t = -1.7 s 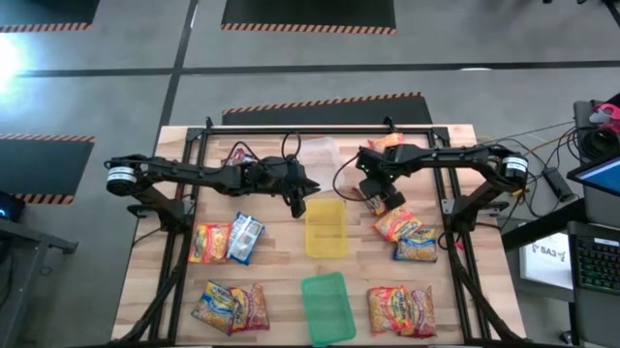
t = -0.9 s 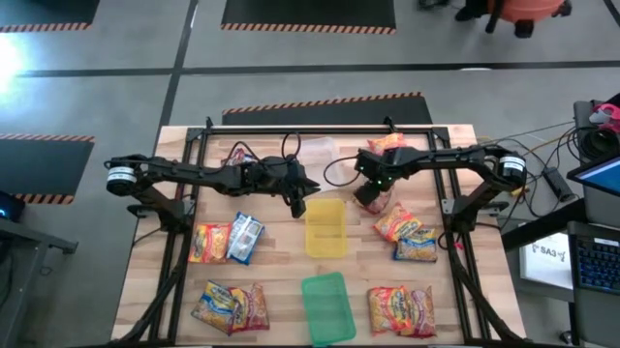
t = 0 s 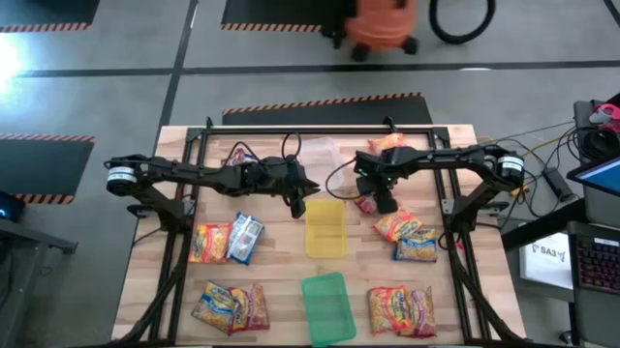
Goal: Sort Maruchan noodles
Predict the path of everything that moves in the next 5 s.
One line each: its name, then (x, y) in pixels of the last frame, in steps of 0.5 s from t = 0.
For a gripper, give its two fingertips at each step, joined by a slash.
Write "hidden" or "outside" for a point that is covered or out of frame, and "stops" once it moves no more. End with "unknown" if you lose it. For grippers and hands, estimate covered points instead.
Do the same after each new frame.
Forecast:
robot's left gripper: (319, 187)/(320, 189) (319, 187)/(320, 189) (319, 187)/(320, 189) (323, 182)/(324, 191) (344, 189)/(346, 202) (353, 189)/(355, 201) (352, 184)/(354, 195) (358, 188)/(361, 199) (364, 192)/(367, 203) (362, 195)/(365, 205) (360, 199)/(363, 209)
robot's right gripper: (375, 197)/(373, 190) (373, 198)/(374, 192) (373, 196)/(375, 190) (380, 198)/(384, 192) (388, 206)/(392, 201) (388, 199)/(392, 194) (388, 192)/(392, 188) (382, 190)/(386, 187) (387, 199)/(391, 195) (386, 195)/(390, 191) (385, 180)/(389, 176)

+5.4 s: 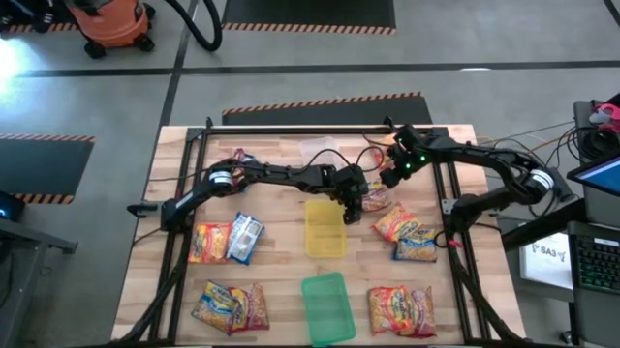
robot's left gripper: (359, 201)/(362, 212) (356, 203)/(357, 214) (355, 203)/(356, 214) (357, 202)/(358, 213) (361, 198)/(362, 210) (361, 197)/(362, 209) (362, 193)/(364, 204) (361, 196)/(362, 208) (355, 201)/(355, 214) (356, 196)/(356, 209) (354, 181)/(356, 193)
robot's right gripper: (381, 183)/(387, 179) (372, 187)/(377, 184) (371, 190)/(375, 188) (371, 190)/(375, 188) (370, 190)/(374, 189) (371, 191)/(373, 189) (371, 191)/(373, 189) (371, 191)/(373, 189) (366, 176)/(368, 173) (374, 181)/(377, 179) (373, 186)/(379, 185)

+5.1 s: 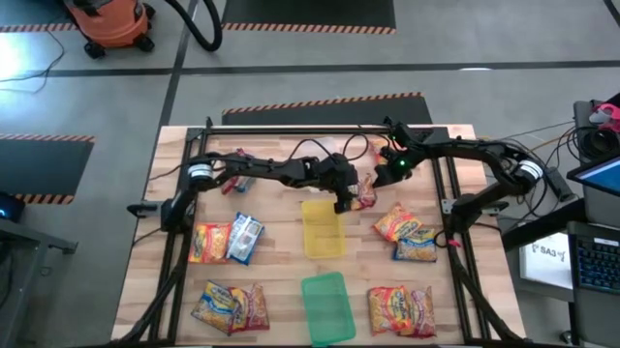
maroon noodle packet: (360, 192) (360, 194) (359, 196) (358, 197) (359, 197) (362, 191) (366, 177) (370, 160) (372, 147) (369, 145) (364, 148)
robot's left gripper: (356, 182)/(357, 194) (355, 187)/(356, 198) (354, 189)/(356, 200) (354, 189)/(356, 200) (356, 186)/(357, 197) (358, 184)/(359, 196) (358, 174)/(359, 187) (353, 151)/(356, 163) (347, 141)/(350, 152) (339, 139)/(342, 150) (342, 141)/(344, 153)
robot's right gripper: (372, 187)/(378, 186) (369, 190)/(375, 189) (362, 190)/(366, 190) (362, 192)/(365, 192) (363, 192)/(365, 192) (365, 188)/(367, 187) (374, 169)/(376, 167) (381, 157)/(384, 154) (380, 150)/(383, 147) (377, 144)/(378, 140) (372, 149)/(373, 144)

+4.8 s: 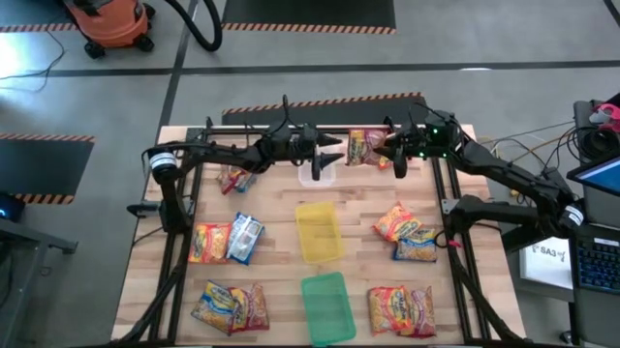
maroon noodle packet: (366, 148) (361, 147) (358, 148) (356, 148) (356, 148) (356, 148) (354, 142) (332, 134) (316, 134) (314, 141) (313, 140)
robot's left gripper: (342, 142)/(344, 154) (342, 140)/(344, 152) (343, 138)/(345, 150) (345, 140)/(346, 152) (345, 143)/(346, 151) (345, 144)/(346, 150) (342, 138)/(344, 144) (324, 130)/(326, 136) (309, 130)/(310, 136) (308, 134)/(309, 140) (309, 138)/(310, 144)

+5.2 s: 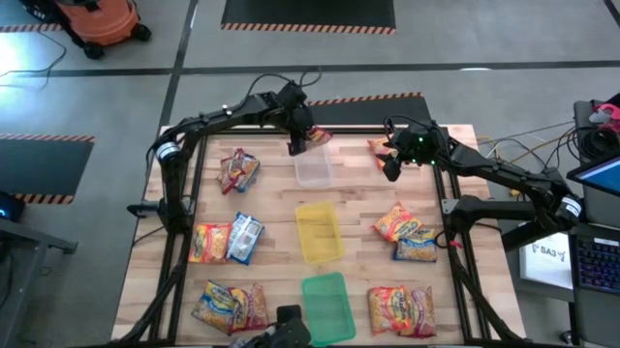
robot's left gripper: (308, 132)/(309, 138) (303, 131)/(304, 138) (304, 138)/(305, 144) (305, 130)/(306, 136) (302, 136)/(303, 142) (303, 136)/(305, 143) (301, 114)/(304, 124) (324, 125)/(326, 135) (332, 153)/(332, 163) (314, 141)/(316, 153) (282, 127)/(289, 140)
robot's right gripper: (376, 155)/(382, 146) (376, 156)/(382, 146) (376, 156)/(382, 147) (377, 159)/(383, 150) (378, 160)/(384, 151) (378, 160)/(384, 151) (378, 161)/(384, 151) (390, 157)/(399, 151) (389, 164)/(399, 159) (389, 169)/(398, 166) (385, 168)/(393, 171)

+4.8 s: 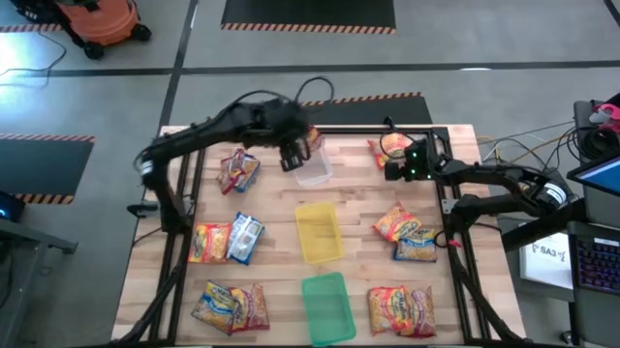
orange noodle packet: (387, 151) (387, 151) (387, 150) (387, 148) (386, 147) (383, 146) (379, 145) (370, 157) (358, 179) (351, 190) (343, 200)
robot's left gripper: (292, 129)/(296, 142) (263, 120)/(271, 132) (239, 121)/(249, 131) (238, 125)/(248, 134) (239, 125)/(249, 134) (244, 130)/(254, 139) (243, 135)/(253, 144) (268, 154)/(277, 162) (281, 168)/(287, 177) (285, 209)/(290, 217) (294, 217)/(299, 226)
robot's right gripper: (386, 171)/(394, 171) (393, 162)/(399, 168) (392, 155)/(399, 162) (391, 150)/(398, 156) (393, 151)/(397, 154) (394, 154)/(395, 154) (393, 149)/(393, 149) (373, 146)/(373, 146) (359, 175)/(359, 175) (354, 190)/(354, 190) (343, 196)/(343, 196)

